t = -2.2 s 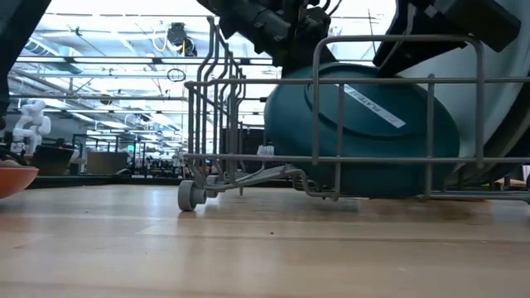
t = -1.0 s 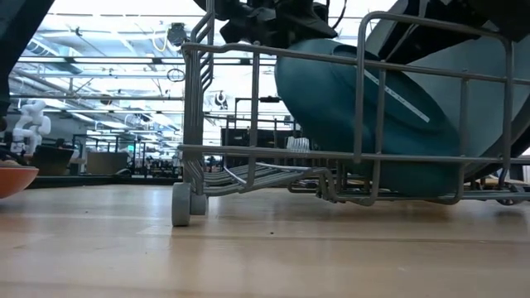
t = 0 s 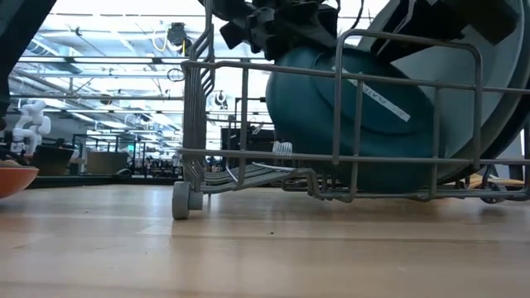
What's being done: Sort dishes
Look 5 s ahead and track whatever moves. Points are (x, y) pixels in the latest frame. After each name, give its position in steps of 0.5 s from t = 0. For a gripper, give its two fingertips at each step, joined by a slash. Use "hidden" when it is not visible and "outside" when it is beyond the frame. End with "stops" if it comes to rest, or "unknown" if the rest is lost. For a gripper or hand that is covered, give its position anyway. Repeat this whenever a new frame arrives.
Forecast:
teal plate: (354, 120) (350, 83) (331, 71) (303, 75) (319, 29) (354, 63) (335, 58) (341, 74) (348, 84) (359, 89) (371, 107)
gray wire dish rack: (361, 134) (361, 135) (361, 136) (361, 136) (361, 136) (361, 136) (361, 136) (368, 137) (374, 137) stops
robot's left gripper: (335, 56)/(335, 47) (327, 13)/(326, 8) (310, 32)/(310, 27) (301, 36)/(302, 33) outside (359, 29)/(361, 26) (342, 20)/(345, 17) (341, 40)/(344, 37) (357, 35)/(361, 32) (373, 40)/(375, 36) (375, 57)/(380, 53)
robot's right gripper: (370, 82)/(369, 69) (364, 27)/(363, 18) (367, 24)/(366, 14) outside outside outside outside outside stops

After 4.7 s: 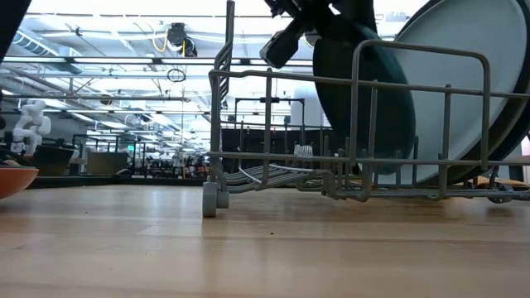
teal plate: (364, 98) (376, 113) (388, 109) (401, 106) (403, 107) (405, 107) (407, 106) (407, 106) (404, 106) (401, 81) (396, 73)
robot's left gripper: (371, 53)/(374, 49) (377, 56)/(388, 44) (394, 38)/(407, 22) (411, 15)/outside (404, 27)/(417, 10) (409, 36)/(423, 19) (408, 36)/(422, 19) (417, 46)/(430, 31) (425, 28)/(425, 28) (416, 1)/(417, 0) (384, 13)/(384, 13)

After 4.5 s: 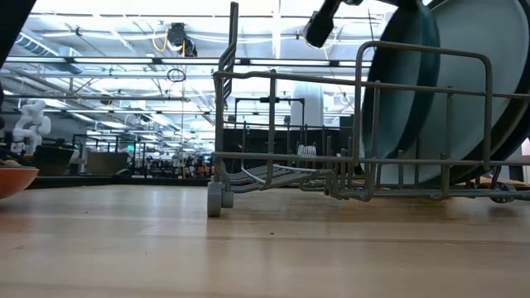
teal plate: (401, 81) (396, 73) (391, 65) (386, 69) (385, 87) (388, 99) (391, 110) (392, 114) stops
robot's left gripper: (416, 1)/(417, 0) (384, 13)/(384, 13) outside outside (402, 3)/(402, 3) (410, 23)/(411, 22) (406, 35)/(417, 9) (412, 18)/outside outside outside outside

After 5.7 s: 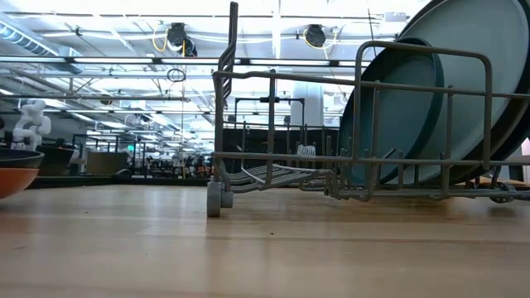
orange plate: (4, 181) (24, 177) (43, 174) (49, 182) (42, 186) (72, 110) (134, 6) hidden hidden (345, 35) (340, 26)
robot's left gripper: outside outside outside outside outside (36, 44)/(35, 43) outside outside outside outside outside

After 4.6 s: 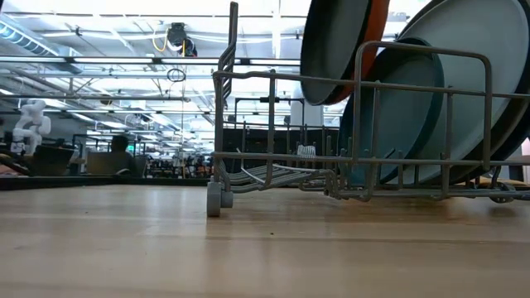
orange plate: (345, 35) (339, 24) (335, 18) hidden hidden hidden (18, 134) (19, 184) (25, 190) stops

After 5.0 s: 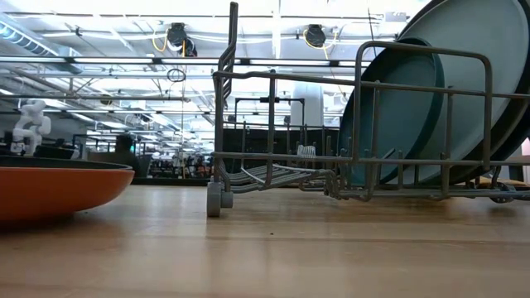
orange plate: (25, 190) (25, 190) (24, 189) (20, 189) (15, 189) stops
black plate: hidden hidden hidden hidden hidden (37, 100) (75, 21) hidden (369, 31) (369, 79) (378, 114)
robot's left gripper: outside outside outside outside outside outside outside outside outside outside (409, 36)/(409, 36)

